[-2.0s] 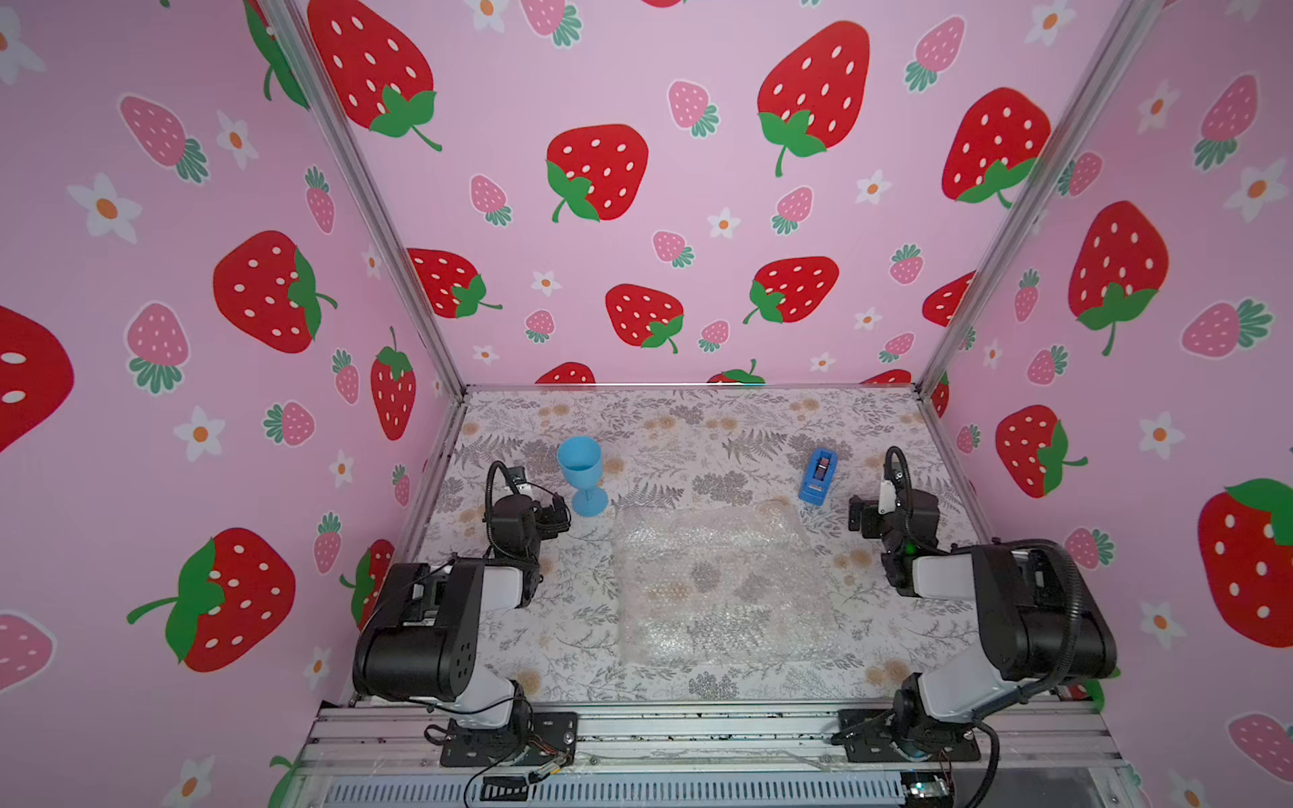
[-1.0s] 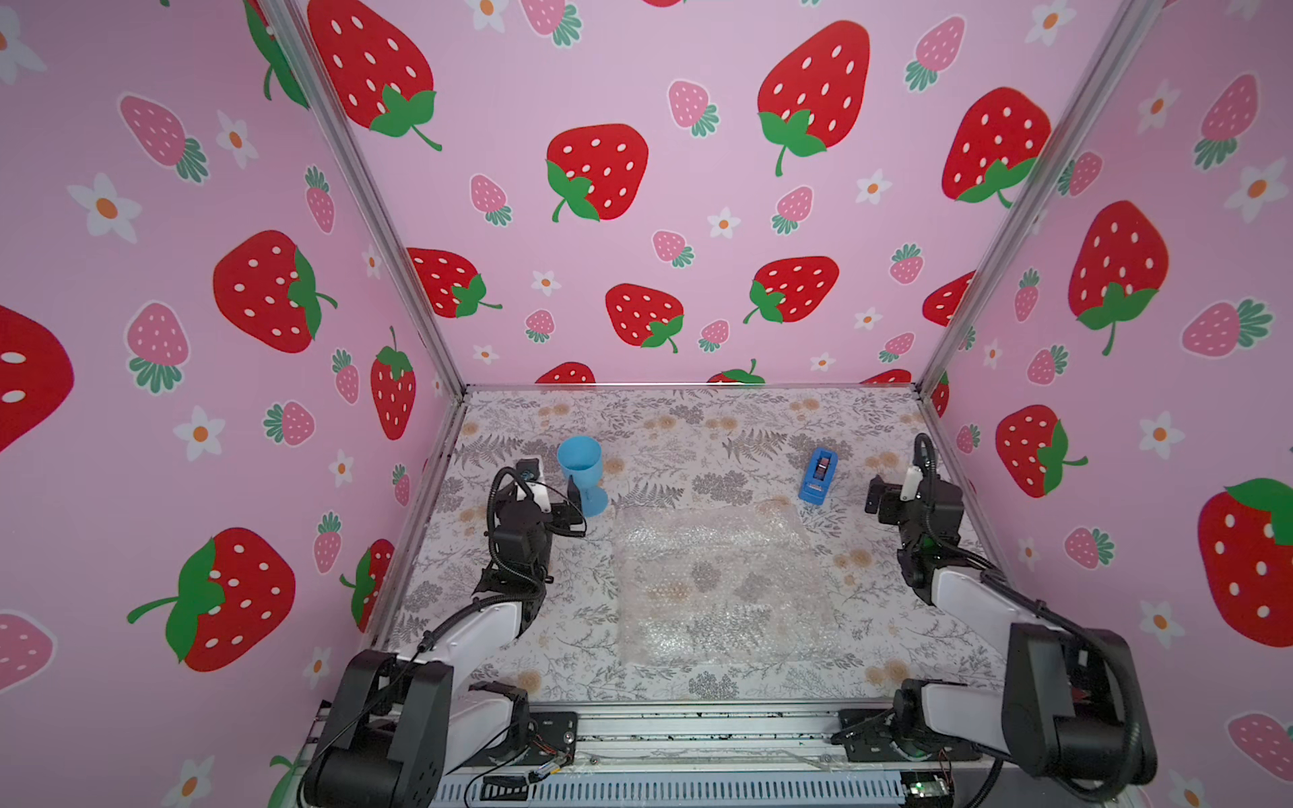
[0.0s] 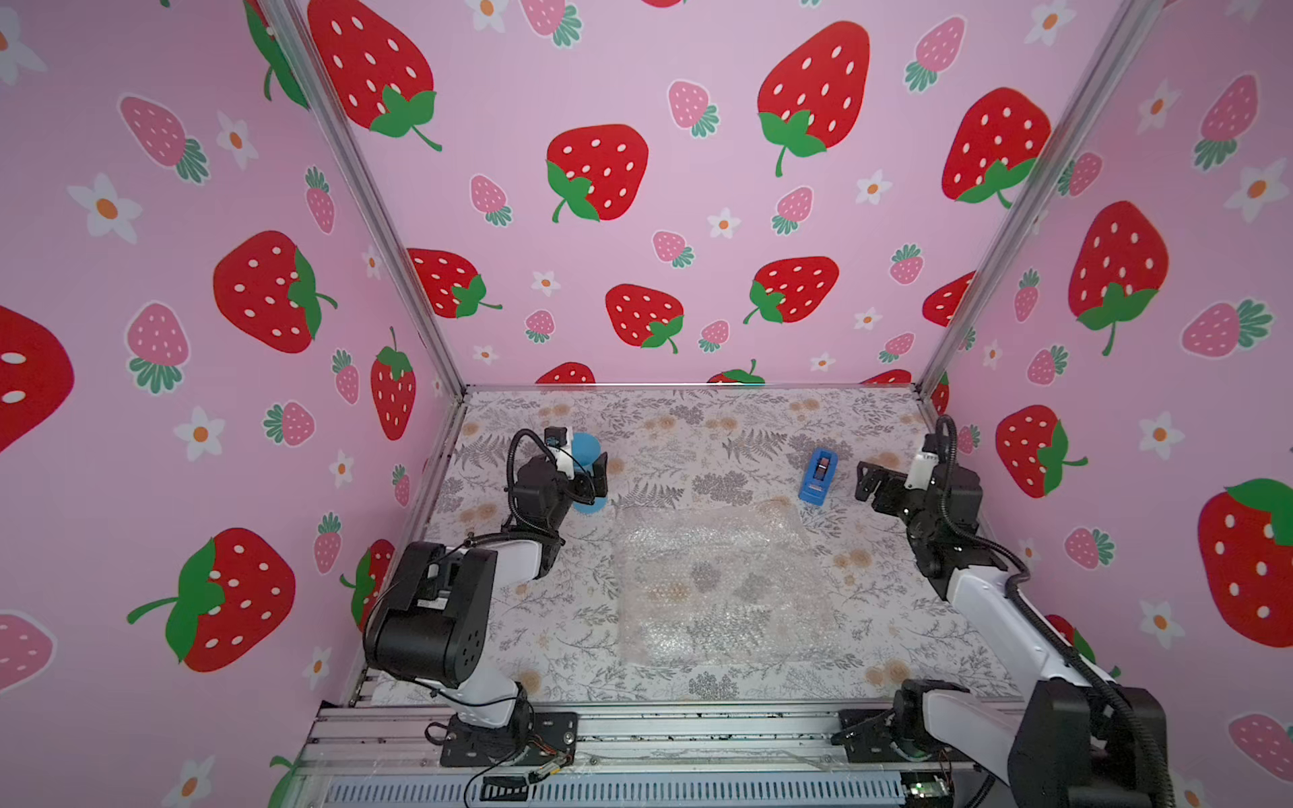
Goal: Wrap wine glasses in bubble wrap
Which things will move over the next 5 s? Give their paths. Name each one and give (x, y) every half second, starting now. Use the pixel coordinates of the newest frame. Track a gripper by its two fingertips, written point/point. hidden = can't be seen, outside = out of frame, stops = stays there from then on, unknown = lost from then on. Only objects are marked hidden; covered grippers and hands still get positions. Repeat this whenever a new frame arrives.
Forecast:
blue plastic wine glass: (584, 471) (598, 473) (622, 467) (643, 567) (649, 588) (650, 596) (649, 590) stops
robot's left gripper: (562, 451)/(606, 455) (583, 452)/(617, 457) (600, 442)/(639, 444) (632, 537)/(667, 533) (636, 564)/(669, 558) (635, 572)/(668, 565) (626, 566)/(674, 555) (601, 591)/(630, 582) (615, 620)/(629, 615) stops
robot's right gripper: (860, 464)/(908, 477) (860, 460)/(908, 471) (846, 445)/(891, 456) (821, 454)/(861, 461) (815, 466)/(854, 476) (812, 471)/(851, 483) (813, 470)/(851, 482) (769, 494)/(798, 500) (727, 540)/(753, 544) (725, 544)/(751, 549) (722, 550)/(745, 554)

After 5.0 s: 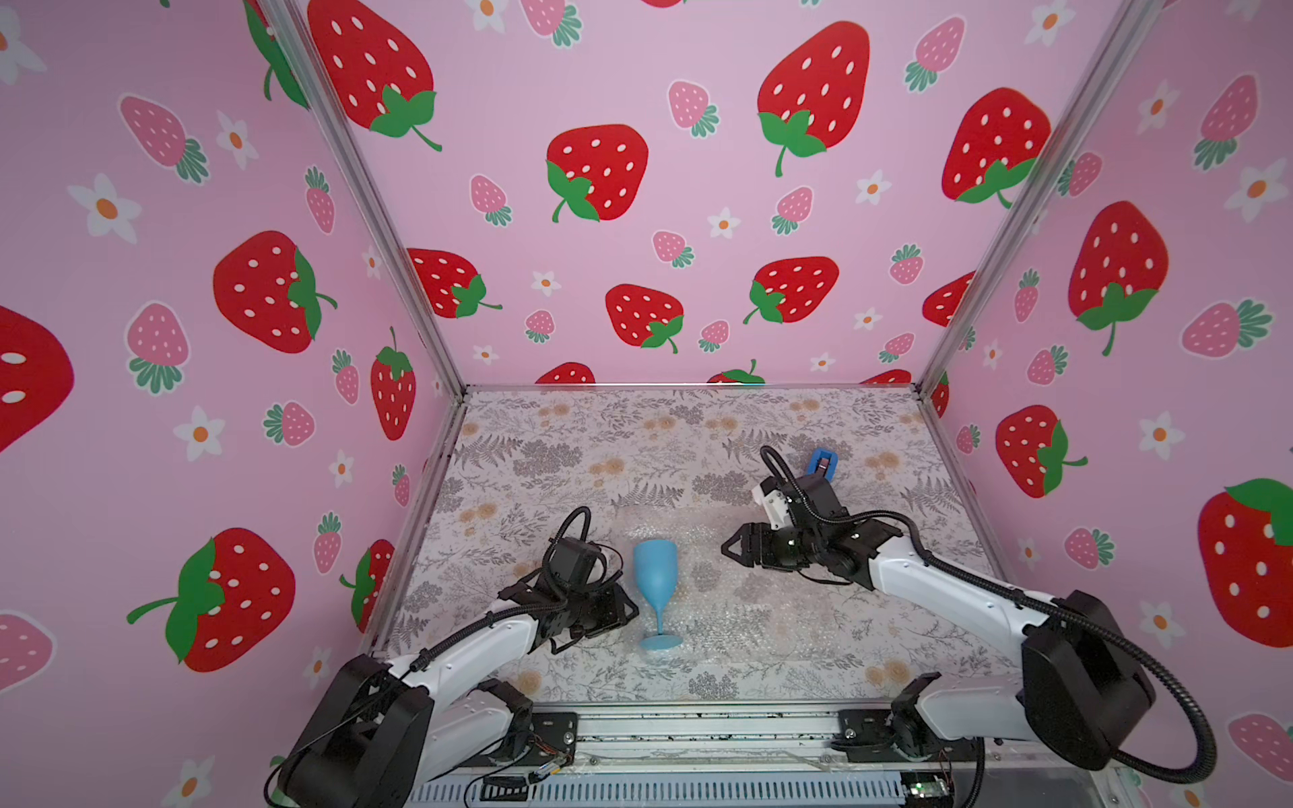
blue plastic wine glass: (657, 586) (662, 584) (680, 586) (700, 586) (714, 590) (722, 587) stops
clear bubble wrap sheet: (723, 582) (723, 580) (728, 578) (740, 578) stops
robot's left gripper: (621, 618)/(637, 611) (634, 604)/(636, 603) (659, 601)/(660, 600) (696, 602)/(698, 602) (731, 608)/(732, 608) (745, 603)/(747, 603) (737, 600)/(760, 598) (691, 566)/(735, 566) (686, 582)/(727, 575) (688, 569)/(728, 559) (694, 563)/(732, 549)
robot's right gripper: (722, 550)/(745, 554) (715, 551)/(736, 555) (713, 563)/(730, 569) (720, 569)/(732, 574) (735, 553)/(749, 558) (738, 566)/(753, 571) (747, 576)/(749, 577) (760, 576)/(761, 576) (757, 576)/(758, 577) (746, 571)/(747, 572) (741, 571)/(742, 571)

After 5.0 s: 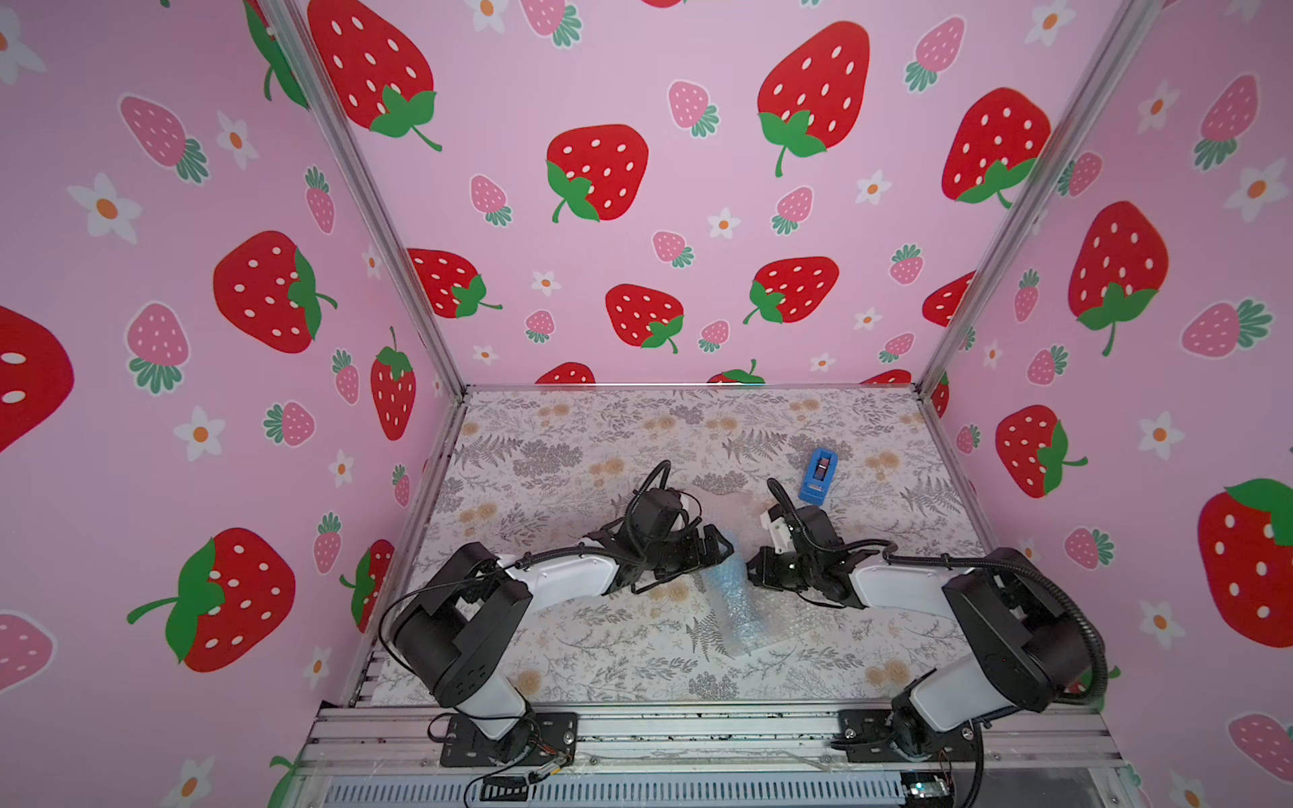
robot's right gripper: (741, 571)/(742, 571) (734, 574)/(735, 574) (732, 575)/(733, 575) (732, 574)/(743, 577) (758, 574)/(771, 578) (763, 579)/(779, 585) (750, 583)/(759, 586) (761, 570)/(762, 570) (756, 574)/(757, 575) (760, 577)/(761, 577) (749, 566)/(750, 566)

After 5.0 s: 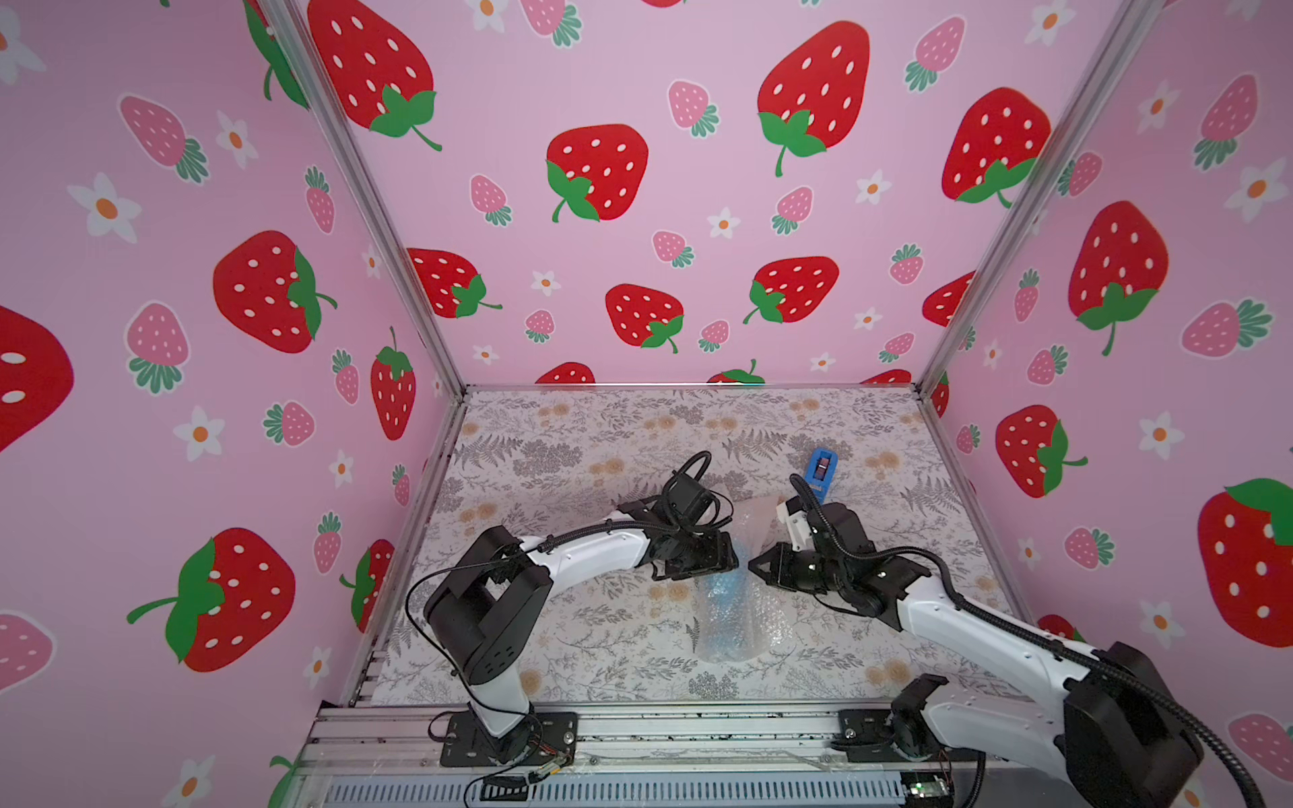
clear bubble wrap sheet: (739, 580) (729, 577) (719, 574) (712, 572) (709, 570) (709, 570) (709, 570) (712, 573) (715, 576) (725, 579) (729, 580)
robot's left gripper: (705, 571)/(737, 565) (690, 574)/(727, 563) (673, 596)/(710, 584) (673, 600)/(701, 589) (661, 606)/(697, 591) (666, 601)/(700, 588) (681, 612)/(705, 606) (690, 615)/(711, 612) (689, 613)/(712, 612) (696, 614)/(716, 615) (707, 616)/(720, 618)
robot's right gripper: (749, 566)/(750, 566) (726, 568)/(733, 570) (715, 561)/(726, 565) (699, 559)/(710, 562) (692, 560)/(702, 563) (692, 560)/(702, 563) (692, 560)/(703, 563) (690, 521)/(702, 525) (687, 536)/(700, 539) (710, 543)/(723, 546) (780, 481)/(792, 488)

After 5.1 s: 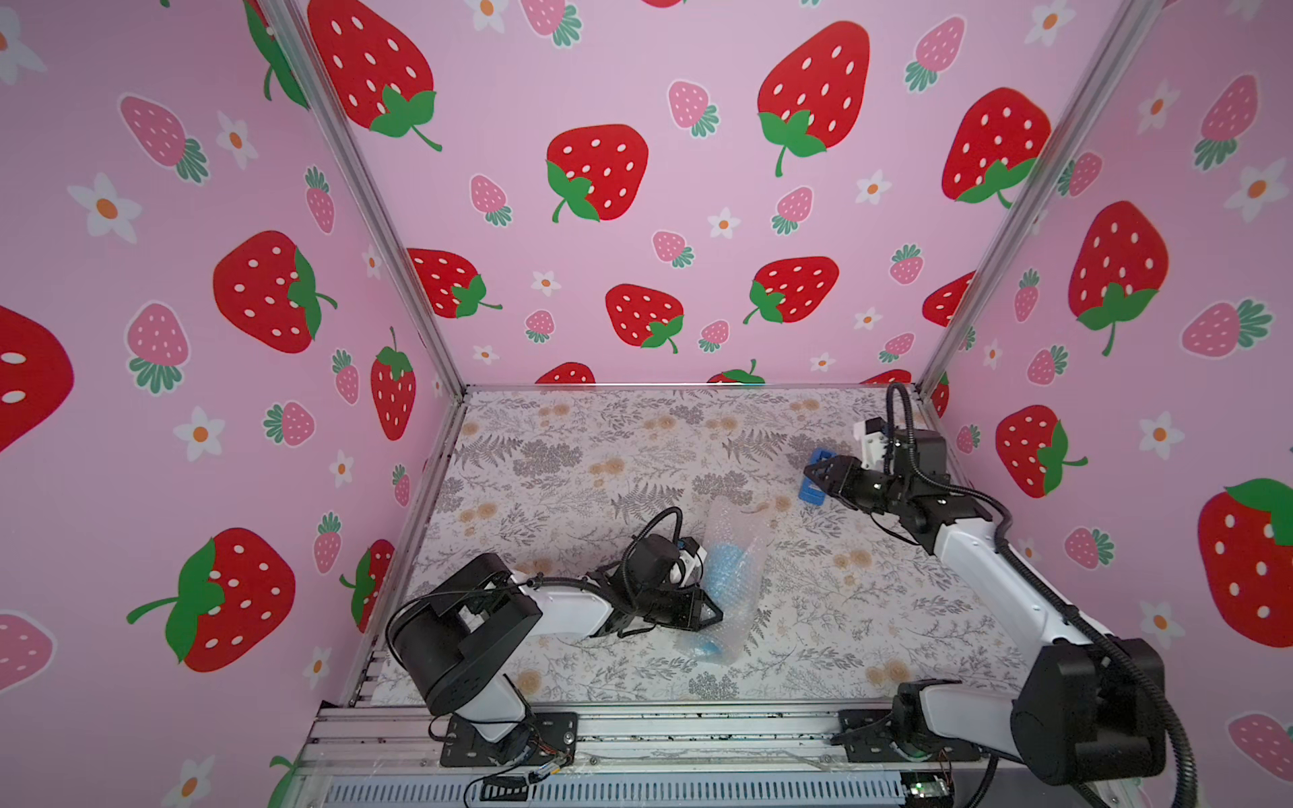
robot's right gripper: (805, 470)/(816, 478) (824, 489)/(834, 499) (819, 473)/(828, 482) (816, 471)/(822, 478) (815, 473)/(818, 477) (817, 470)/(818, 471) (806, 485)/(807, 486) (804, 512)/(805, 513) (815, 523)/(815, 524) (813, 521)/(814, 521) (749, 544)/(749, 544)

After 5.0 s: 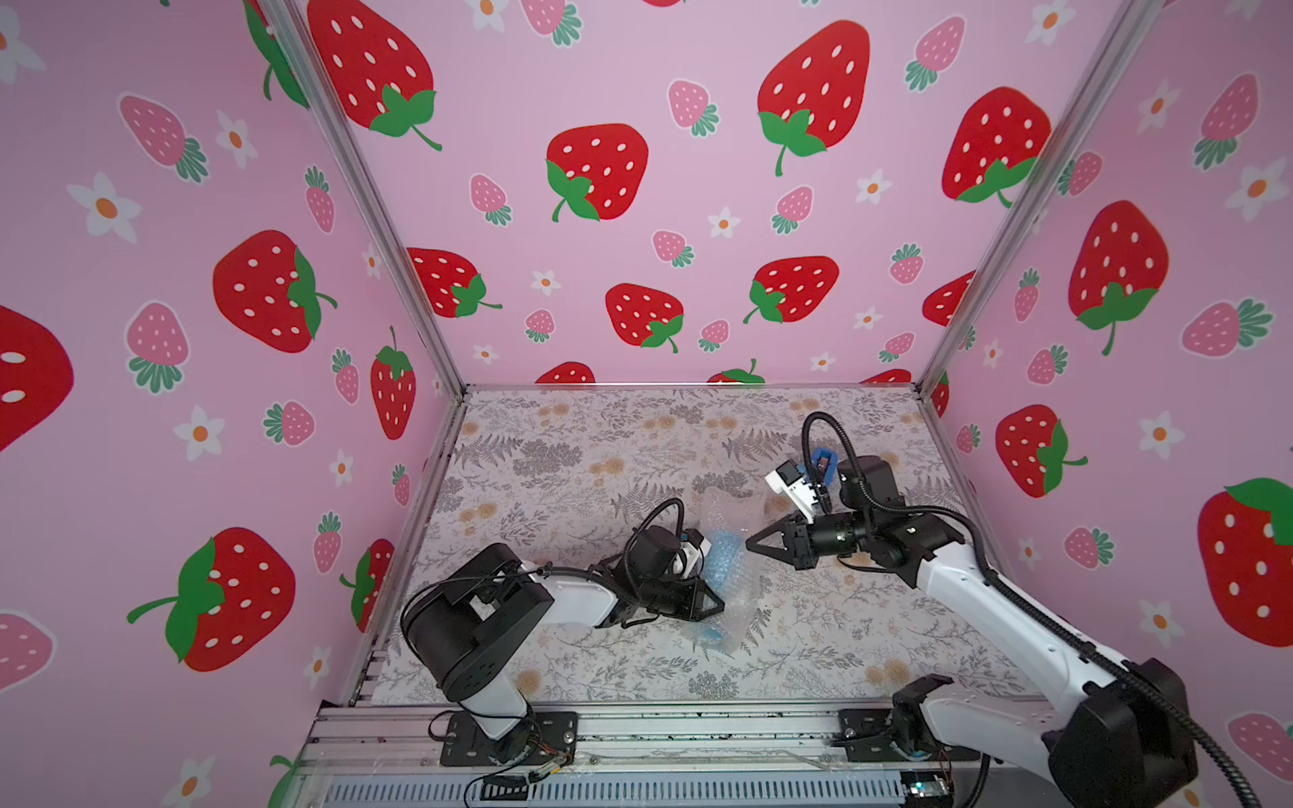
robot's right gripper: (749, 544)/(749, 544) (731, 589)/(732, 588) (728, 603)/(728, 602) (728, 591)/(729, 590) (731, 585)/(732, 584) (726, 580)/(733, 579) (724, 576)/(743, 574) (720, 568)/(739, 564) (700, 574)/(712, 573) stops

